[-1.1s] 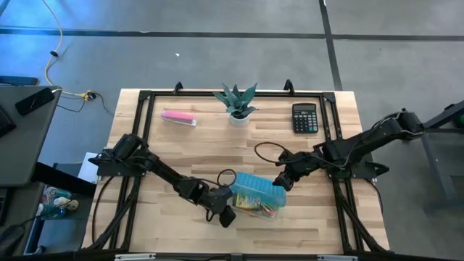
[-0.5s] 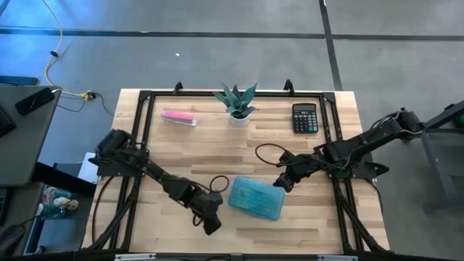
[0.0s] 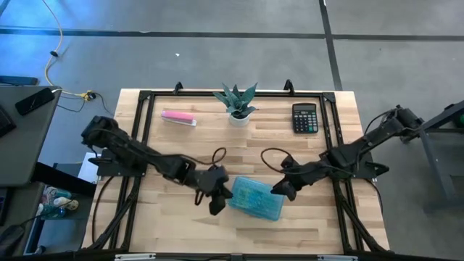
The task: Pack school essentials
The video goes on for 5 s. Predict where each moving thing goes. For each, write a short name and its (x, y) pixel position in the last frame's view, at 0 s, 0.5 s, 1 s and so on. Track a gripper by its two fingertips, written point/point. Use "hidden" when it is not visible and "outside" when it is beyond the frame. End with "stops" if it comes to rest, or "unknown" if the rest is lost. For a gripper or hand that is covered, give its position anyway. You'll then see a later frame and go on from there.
blue-lidded plastic pencil box: (256, 198) (256, 198) (256, 198) (256, 196) (257, 193) (257, 190) stops
robot's left gripper: (232, 197)/(232, 198) (238, 187)/(238, 187) (243, 189)/(243, 189) (242, 195)/(242, 195) (242, 194)/(242, 194) (243, 191)/(243, 191) (244, 182)/(244, 182) (225, 156)/(225, 156) (199, 151)/(199, 151) (185, 154)/(185, 154) (180, 150)/(180, 150)
robot's right gripper: (271, 192)/(273, 189) (272, 195)/(272, 195) (272, 205)/(272, 205) (276, 202)/(276, 202) (275, 191)/(275, 191) (275, 187)/(275, 187) (273, 183)/(273, 183) (261, 170)/(261, 170) (254, 158)/(254, 158) (256, 146)/(256, 146) (294, 111)/(294, 111)

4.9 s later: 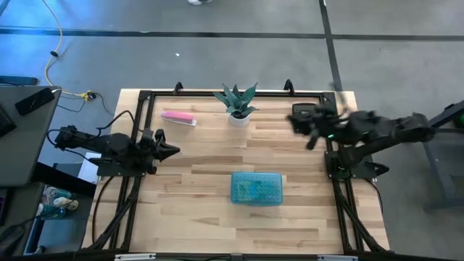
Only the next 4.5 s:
robot's right gripper: (282, 119)/(282, 119) (314, 110)/(314, 110) (300, 132)/(300, 132) (294, 145)/(294, 145) stops

